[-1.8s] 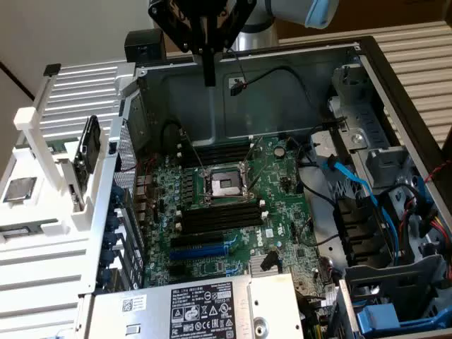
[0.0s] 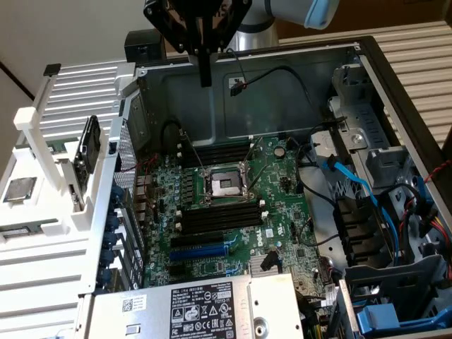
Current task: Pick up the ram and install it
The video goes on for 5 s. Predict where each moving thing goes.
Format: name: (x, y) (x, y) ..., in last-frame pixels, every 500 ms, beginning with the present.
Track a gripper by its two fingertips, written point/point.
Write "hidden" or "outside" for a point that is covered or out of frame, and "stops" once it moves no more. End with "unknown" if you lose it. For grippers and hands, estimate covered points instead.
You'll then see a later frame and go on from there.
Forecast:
black two-finger gripper: (203, 87)/(209, 86) (192, 88)/(198, 88) (181, 90)/(186, 89) (169, 91)/(175, 90) (152, 94)/(158, 93) (135, 96)/(141, 95) (119, 97)/(125, 97) (100, 101)/(106, 100) (81, 104)/(87, 103) (62, 107)/(69, 106) (43, 110)/(49, 109)

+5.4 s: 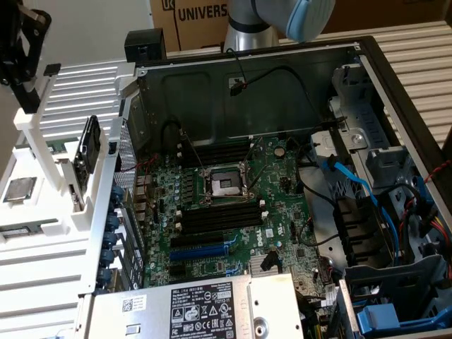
black two-finger gripper: (28, 113)/(34, 112) (4, 117)/(9, 117) outside outside outside outside outside outside outside outside outside

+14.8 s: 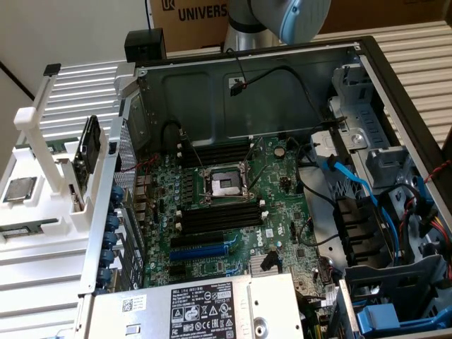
black two-finger gripper: outside outside outside outside outside (2, 195)/(3, 190) (10, 200)/(12, 195) (16, 204)/(18, 200) (21, 208)/(23, 203) (22, 210)/(24, 205) (24, 212)/(26, 207)

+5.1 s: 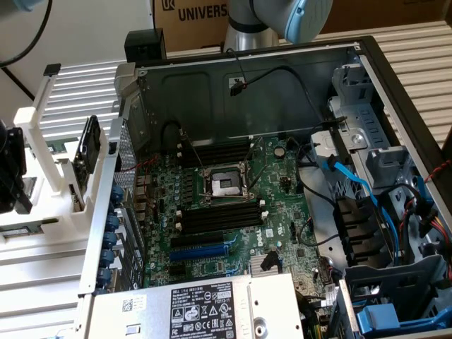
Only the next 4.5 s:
black two-finger gripper: (24, 213)/(26, 208) (24, 214)/(27, 206) (23, 216)/(28, 205) (23, 217)/(27, 206) (23, 218)/(27, 207) (23, 219)/(27, 209) (24, 221)/(28, 210) stops

